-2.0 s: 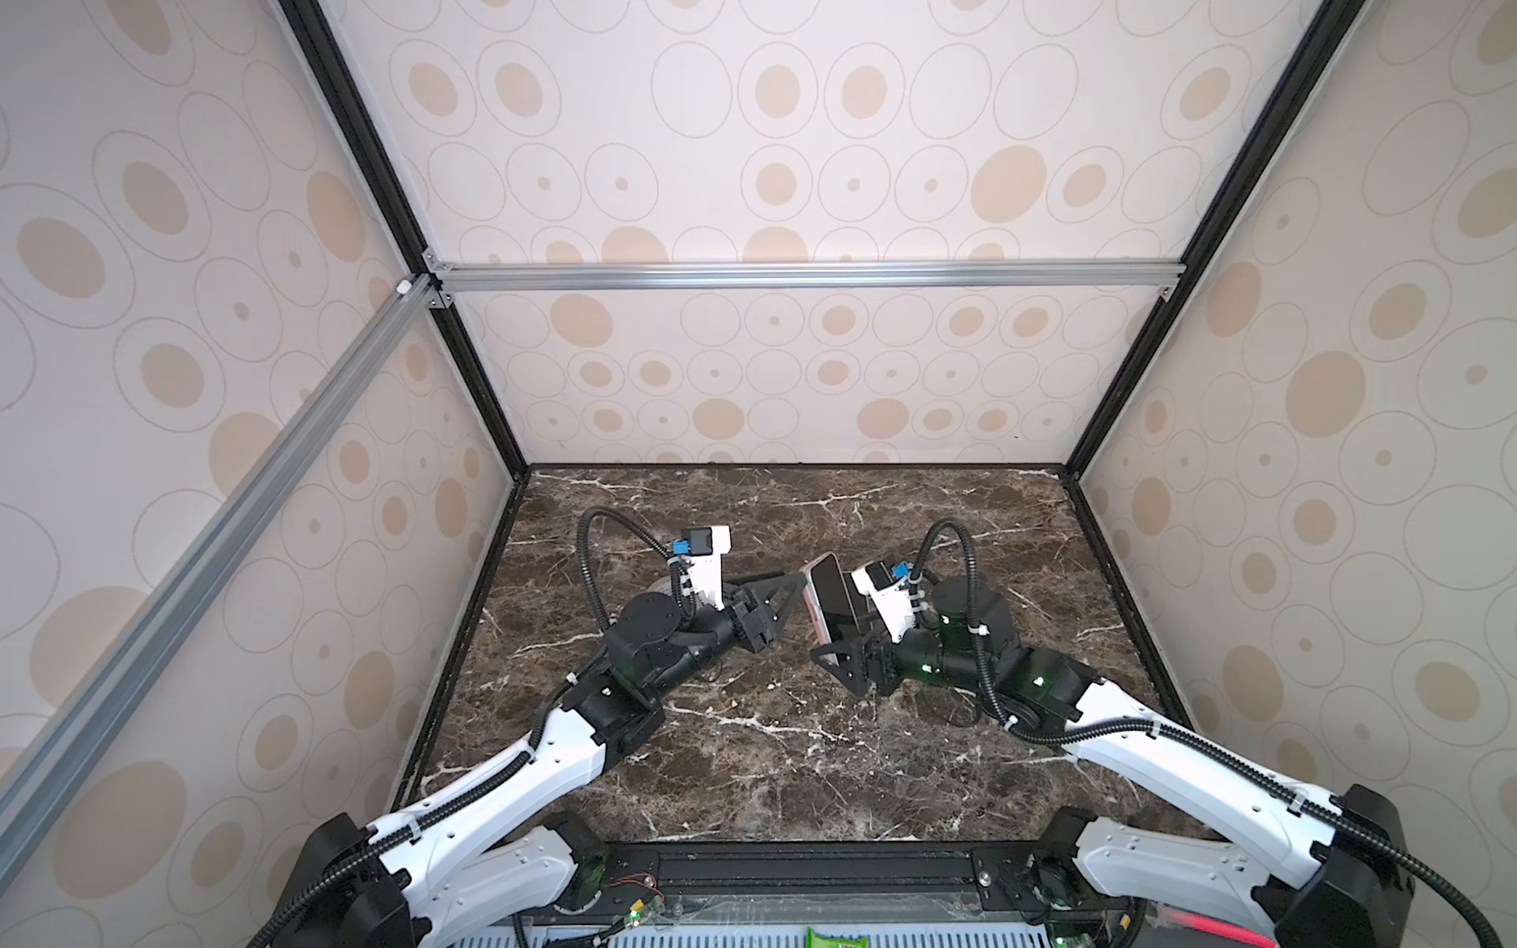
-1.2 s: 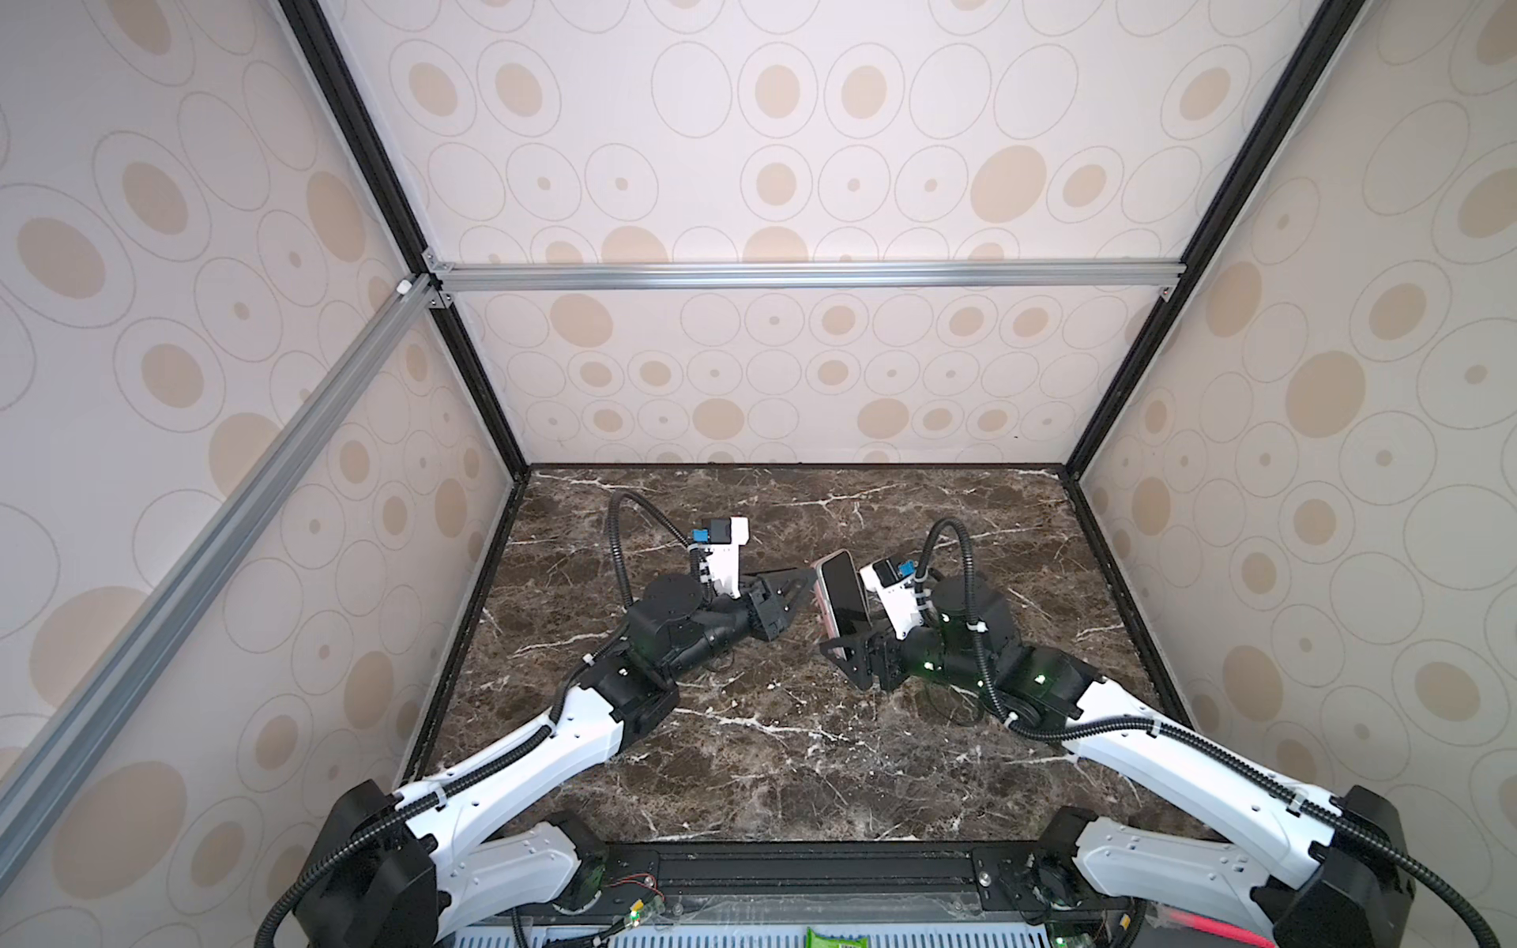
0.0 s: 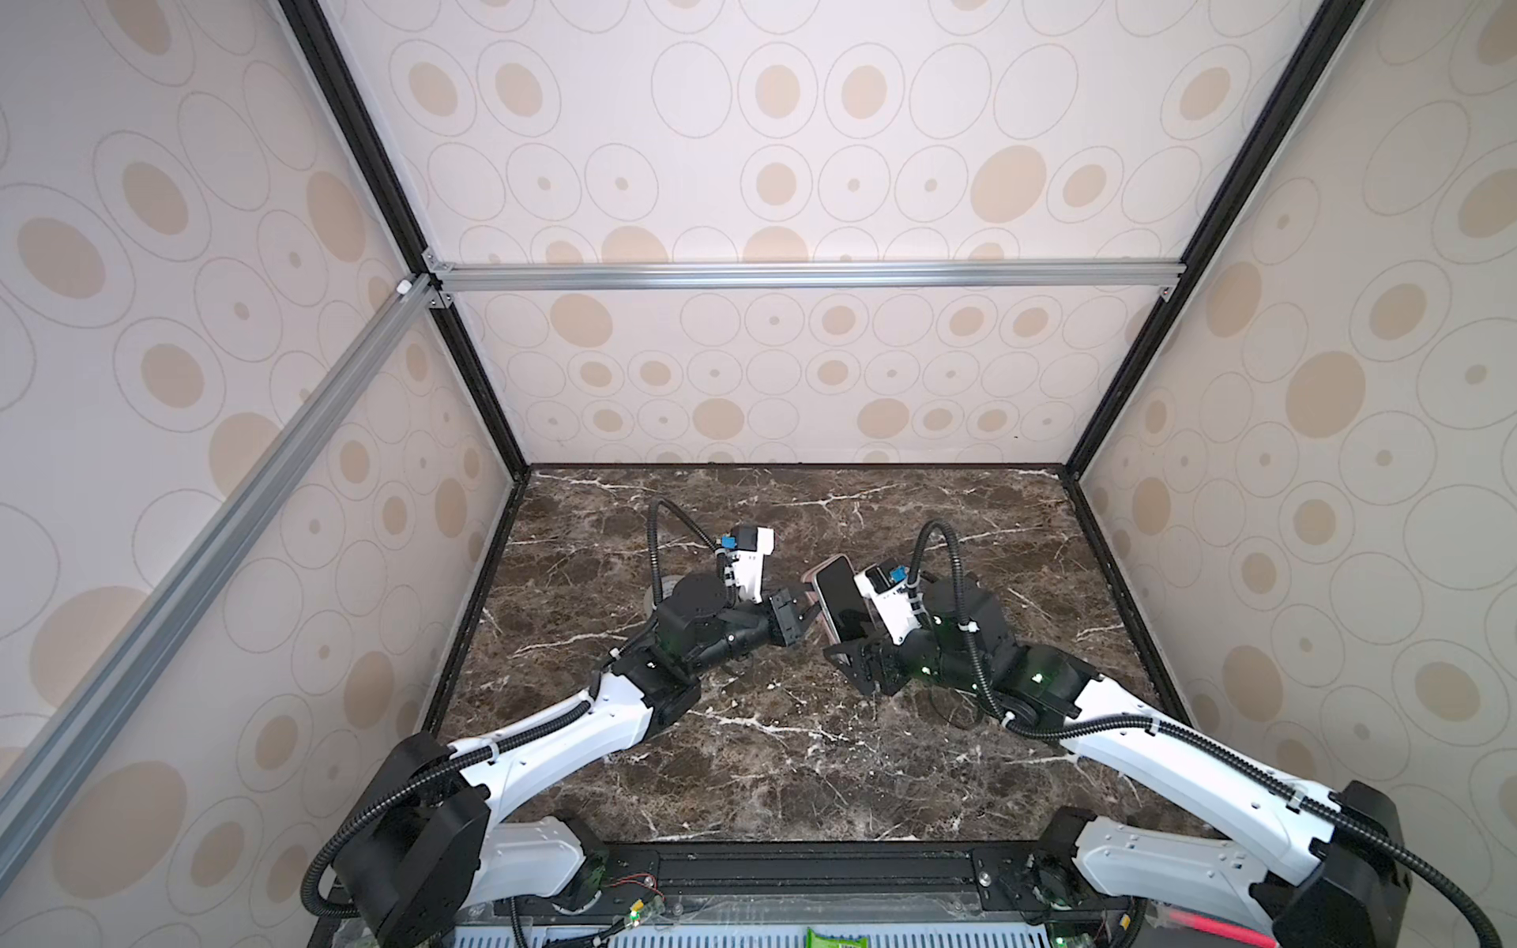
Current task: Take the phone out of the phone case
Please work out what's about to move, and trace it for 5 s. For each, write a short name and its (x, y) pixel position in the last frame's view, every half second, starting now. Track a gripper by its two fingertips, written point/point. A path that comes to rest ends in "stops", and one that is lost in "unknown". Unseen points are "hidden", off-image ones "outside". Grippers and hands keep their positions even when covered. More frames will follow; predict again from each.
pink phone case: (834, 607) (825, 633) (791, 662) (785, 670) (782, 671) (781, 671) (770, 646) (774, 630) (792, 633) stops
silver phone with black screen: (839, 604) (830, 630) (798, 662) (792, 670) (792, 669) (795, 667) (836, 653) (893, 640) (940, 632) (968, 628) (970, 629)
left gripper: (818, 607)/(811, 592) (811, 633)/(806, 623) (790, 647)/(785, 640) (785, 651)/(780, 644) (781, 650)/(776, 643) (778, 648)/(773, 641) (764, 626)/(759, 620) (764, 610)/(759, 606) (780, 613)/(776, 608) stops
right gripper: (825, 652)/(837, 640) (815, 678)/(827, 666) (801, 680)/(811, 685) (793, 672)/(796, 683) (788, 663)/(794, 678) (792, 661)/(799, 676) (831, 649)/(840, 663) (884, 639)/(894, 645) (923, 638)/(936, 631) (945, 634)/(961, 622) (943, 630)/(962, 618)

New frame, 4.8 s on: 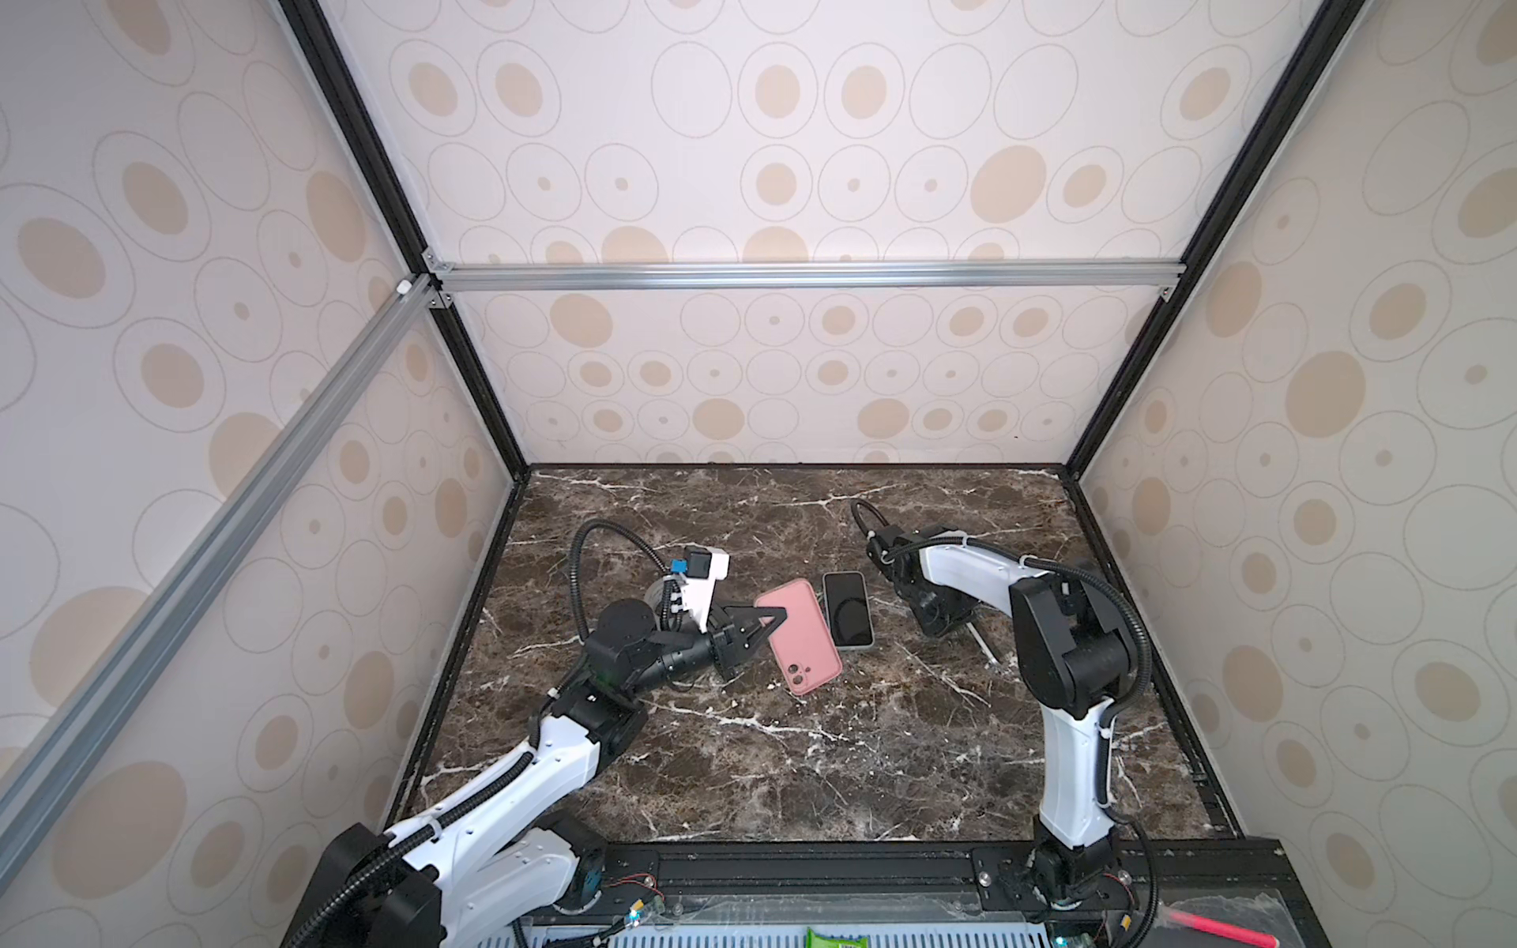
pink phone case: (796, 635) (796, 641) (790, 640) (859, 642) (920, 642) stops
left gripper: (787, 614)/(782, 609) (787, 618)/(782, 613) (781, 614)/(776, 610) (852, 616)/(847, 611) (913, 616)/(908, 611) (920, 616)/(913, 608) (912, 584)/(905, 568) (847, 507)/(835, 490) (799, 438)/(776, 424) (767, 409)/(740, 398) (743, 394)/(714, 387)
right gripper: (946, 630)/(962, 619) (940, 630)/(962, 616) (933, 635)/(958, 618) (936, 604)/(960, 600) (977, 602)/(986, 585) (973, 611)/(983, 592) (948, 622)/(954, 600) (876, 636)/(879, 611) (834, 628)/(866, 619) stops

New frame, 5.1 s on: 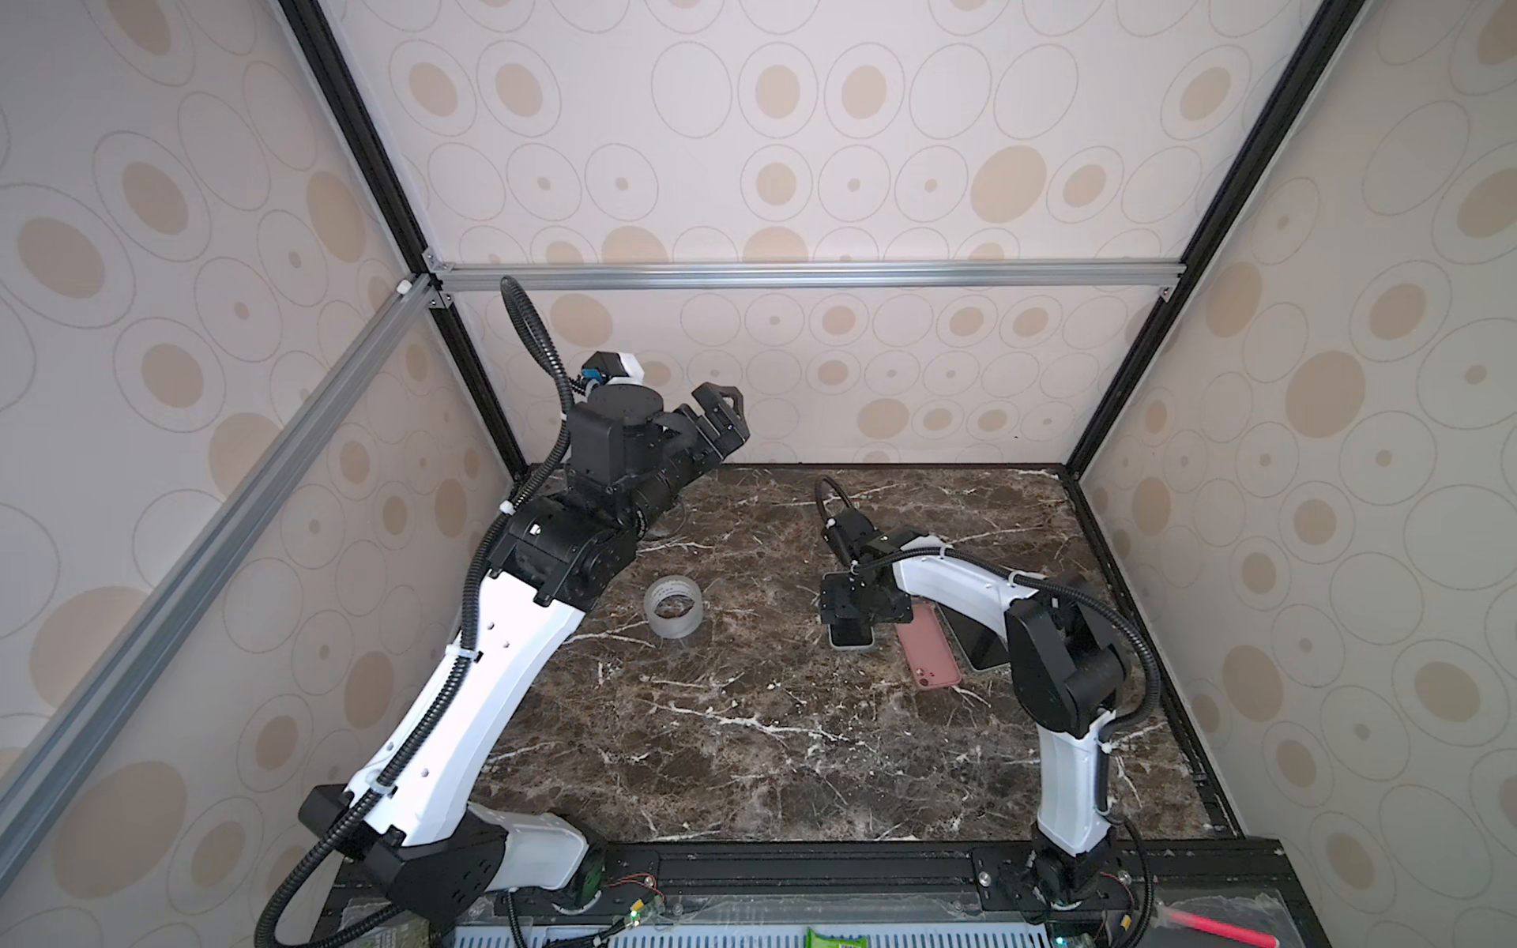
phone in pale blue case: (846, 609) (846, 609) (846, 609) (849, 614) (859, 624) (858, 619) (837, 608) (817, 605) (809, 604) stops
left gripper: (742, 393)/(713, 386) (735, 401)/(706, 393) (728, 402)/(697, 397) (730, 446)/(702, 438) (736, 517)/(716, 497) (755, 568)/(739, 544) (779, 577)/(767, 549) (787, 580)/(777, 555) (789, 579)/(781, 561) (788, 575)/(782, 565) (784, 563)/(779, 557)
right gripper: (827, 619)/(872, 616) (818, 621)/(868, 619) (823, 621)/(869, 619) (826, 626)/(873, 623) (837, 636)/(881, 635) (837, 636)/(880, 634) (817, 631)/(859, 630) (800, 634)/(839, 629) (793, 634)/(832, 627) (792, 631)/(832, 624) (806, 616)/(840, 614)

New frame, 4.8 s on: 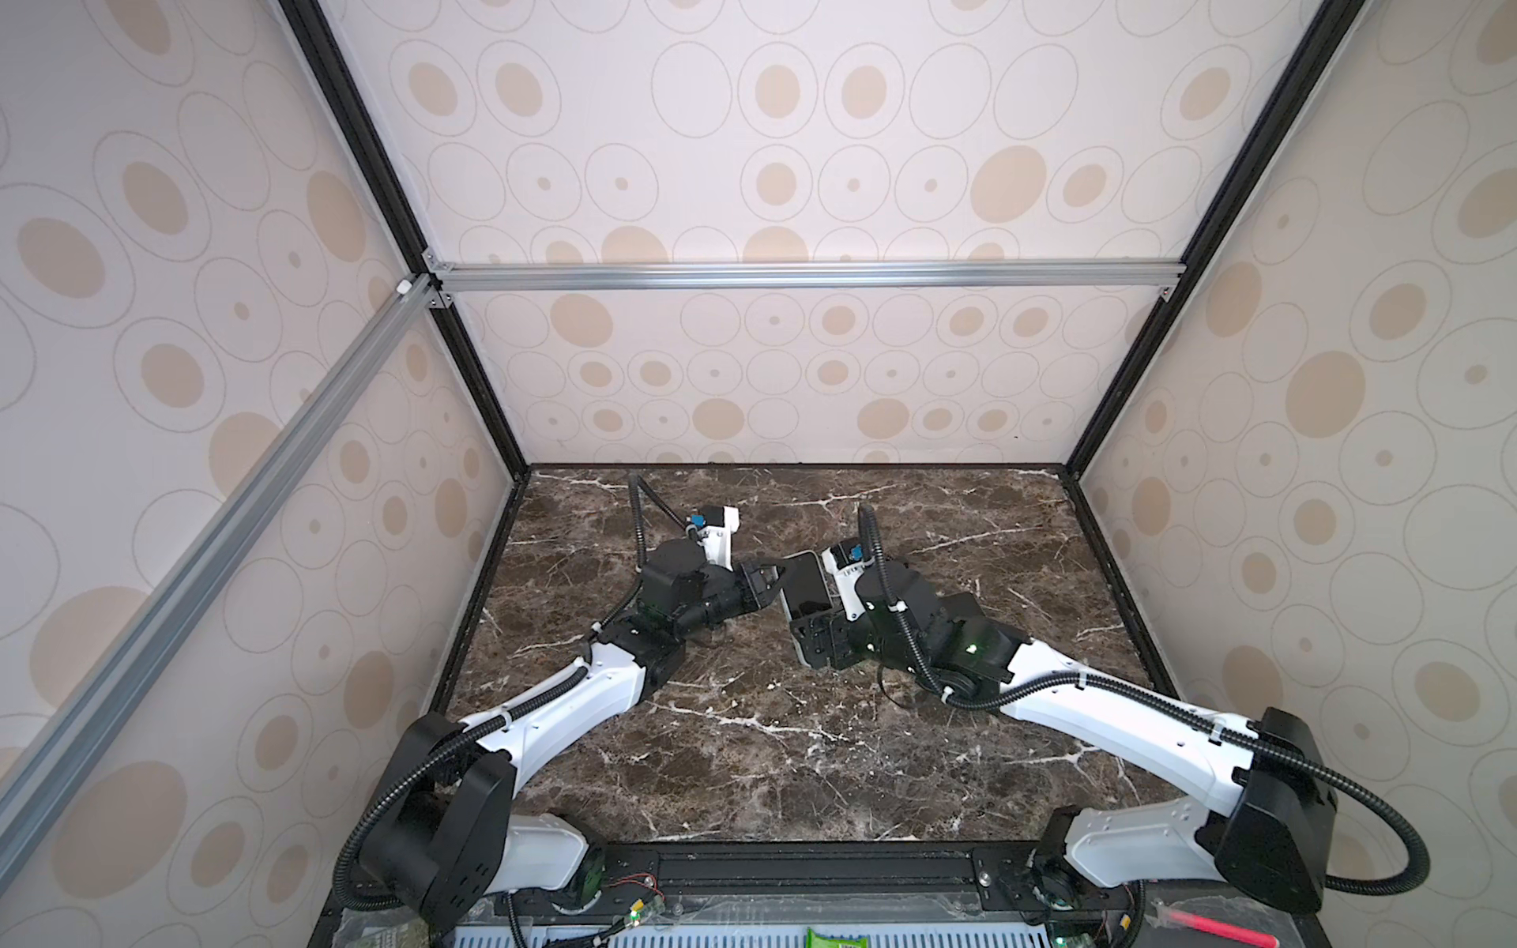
phone in pale blue case: (808, 604) (800, 589) (800, 575) (810, 563) (806, 544) (799, 527) (810, 519) (828, 519) (835, 524) (835, 513) (832, 488)
left gripper: (787, 571)/(782, 564) (781, 553)/(775, 548) (783, 536)/(775, 532) (791, 521)/(781, 516) (779, 502)/(770, 498) (765, 485)/(758, 481) (766, 479)/(759, 466) (776, 486)/(766, 469) (783, 498)/(772, 487) (781, 489)/(772, 481) (778, 458)/(768, 449)
right gripper: (792, 628)/(832, 621) (823, 602)/(849, 607) (836, 579)/(854, 581) (819, 563)/(837, 551) (818, 554)/(830, 551) (822, 545)/(833, 541) (834, 537)/(845, 534) (855, 536)/(864, 533) (866, 540)/(875, 535) (865, 528)/(875, 524) (860, 502)/(870, 501)

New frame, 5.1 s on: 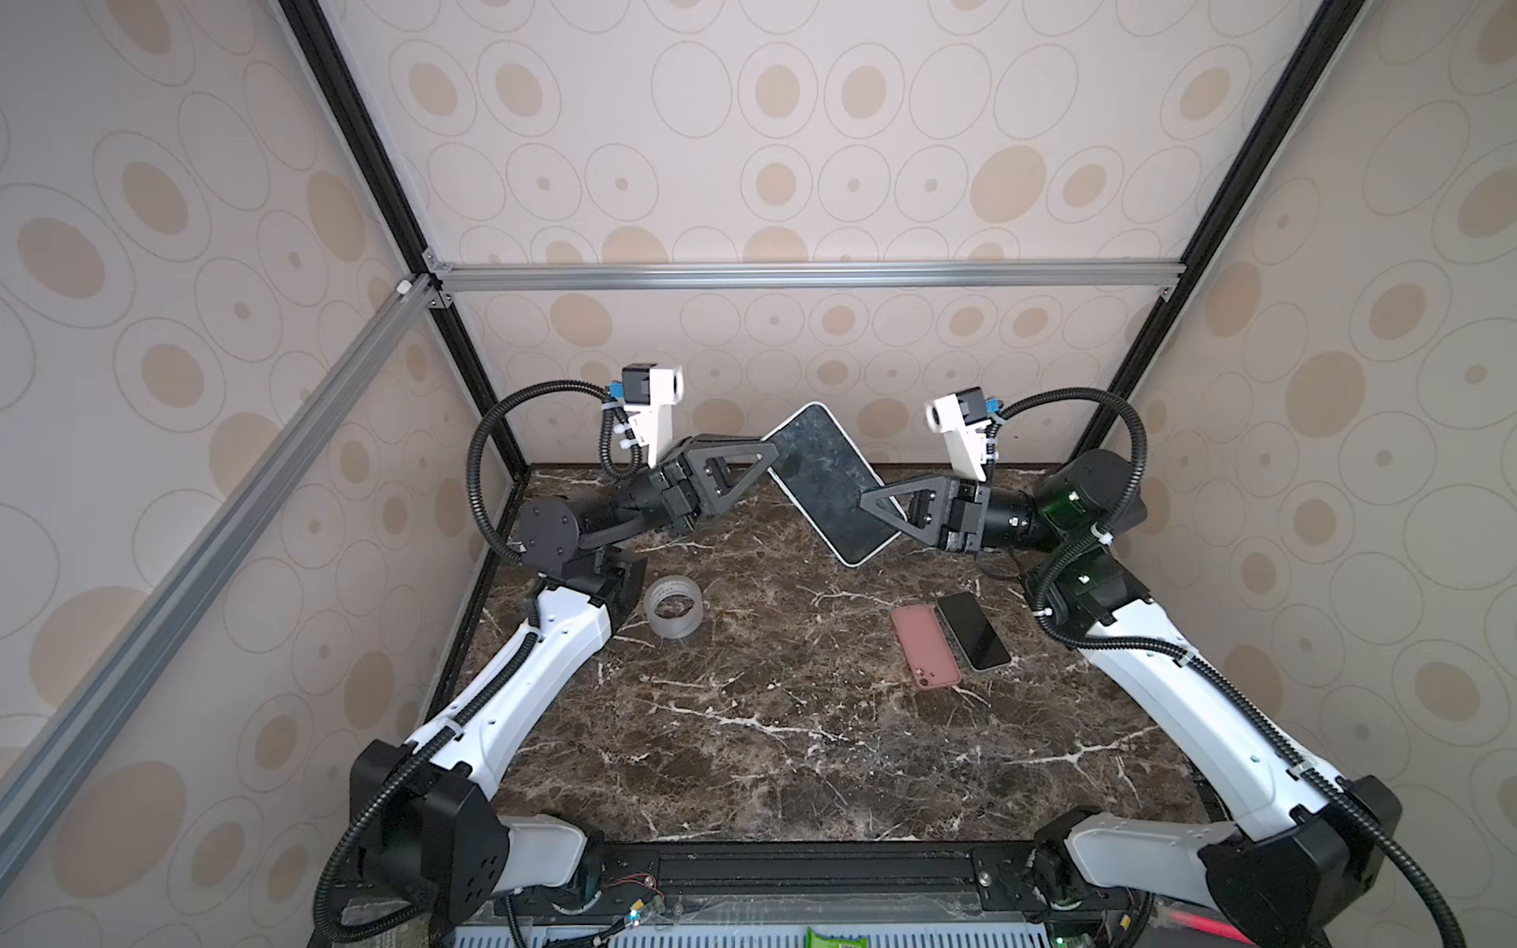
left gripper: (780, 450)/(770, 443) (785, 455)/(773, 441) (796, 474)/(785, 456) (798, 475)/(786, 459) (796, 460)/(786, 449) (794, 446)/(786, 436) (789, 435)/(781, 425) (785, 426)/(775, 416) (780, 420)/(770, 408) stops

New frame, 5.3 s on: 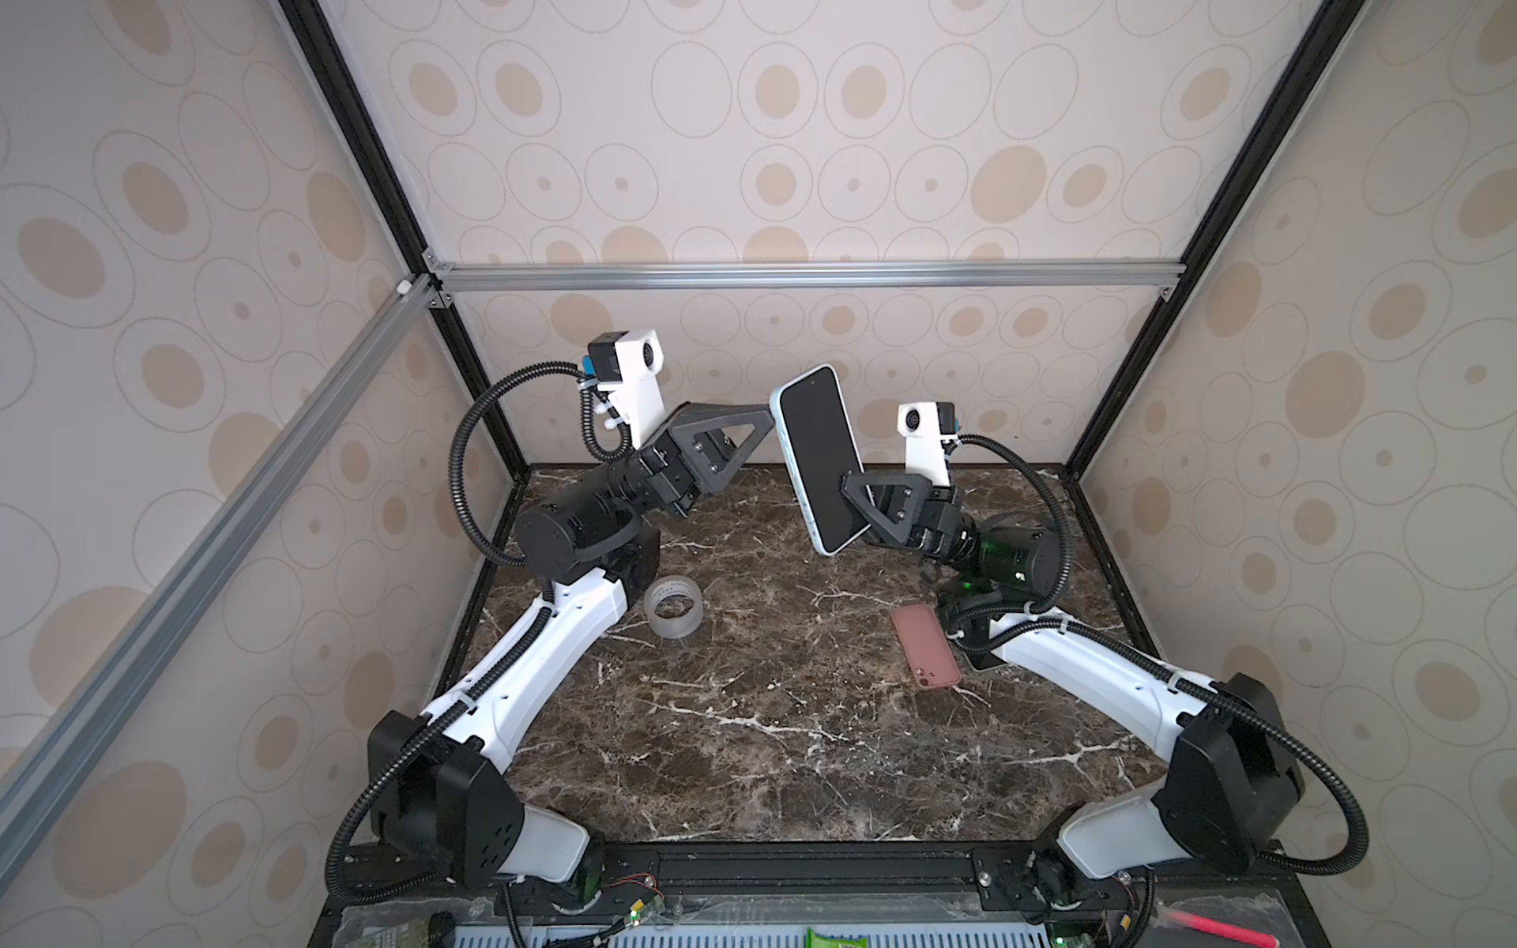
phone in pale blue case: (823, 460) (850, 446) (861, 456) (865, 469) (875, 480) (876, 482) (866, 486) (865, 483) (871, 463) (876, 444) (879, 431)
left gripper: (775, 417)/(770, 408) (794, 436)/(794, 400) (808, 442)/(801, 412) (814, 446)/(803, 421) (821, 449)/(810, 435) (824, 452)/(814, 440) (828, 448)/(819, 435) (843, 458)/(831, 440) (857, 483)/(840, 455) (872, 508)/(849, 471) (879, 521)/(853, 479)
right gripper: (841, 486)/(853, 479) (868, 471)/(880, 466) (885, 480)/(894, 475) (888, 492)/(897, 487) (897, 501)/(906, 496) (897, 505)/(907, 500) (877, 514)/(889, 507) (871, 513)/(883, 507) (880, 493)/(892, 487) (889, 473)/(901, 468) (894, 460)/(905, 455)

